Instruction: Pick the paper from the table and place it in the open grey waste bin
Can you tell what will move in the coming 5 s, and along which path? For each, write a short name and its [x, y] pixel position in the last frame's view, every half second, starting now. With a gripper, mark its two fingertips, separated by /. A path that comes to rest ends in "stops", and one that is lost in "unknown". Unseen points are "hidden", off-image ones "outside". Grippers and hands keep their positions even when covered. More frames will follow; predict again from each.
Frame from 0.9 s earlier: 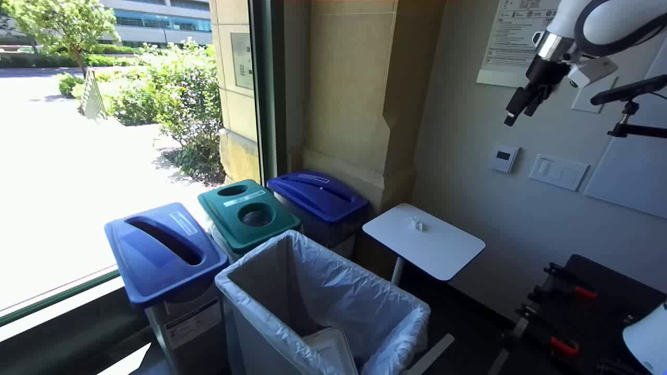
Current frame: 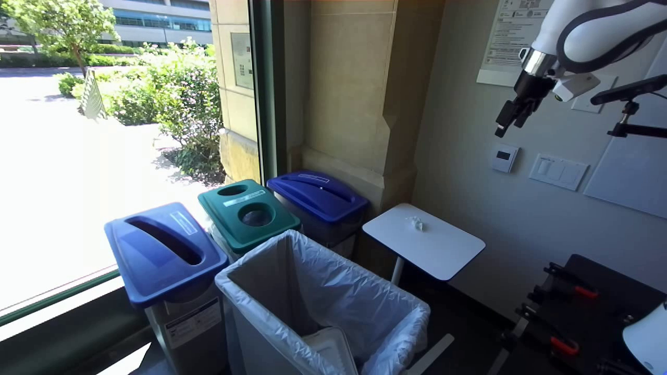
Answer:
crumpled white paper: [417, 224] [417, 224] [417, 224] [417, 224] [417, 224] [417, 224] [417, 224] [417, 224] [419, 223] [417, 220] [397, 208]
gripper: [516, 125]/[499, 135] [494, 154]/[478, 162] [472, 178]/[456, 185] [451, 197]/[435, 204] [442, 209]/[426, 215] [441, 209]/[424, 214] [435, 213]/[417, 216] [431, 215]/[413, 217] [425, 218]/[415, 219] [419, 219]/[418, 219] [405, 205]/[404, 205]

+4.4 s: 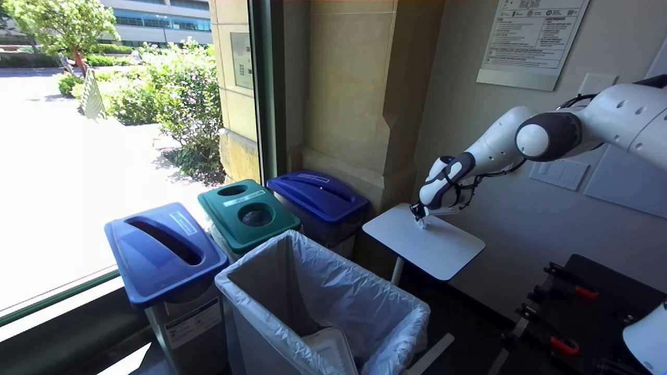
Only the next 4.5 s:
crumpled white paper: [421, 222] [401, 210] [381, 198] [363, 192] [354, 209] [342, 228] [326, 255] [305, 323] [303, 330] [301, 333]
gripper: [420, 219]/[418, 219] [411, 210]/[410, 210] [378, 185]/[377, 185] [362, 191]/[361, 191] [352, 210]/[351, 210] [338, 226]/[338, 227] [321, 251]/[321, 251] [312, 257]/[312, 268] [312, 248]/[314, 270] [304, 228]/[306, 250]

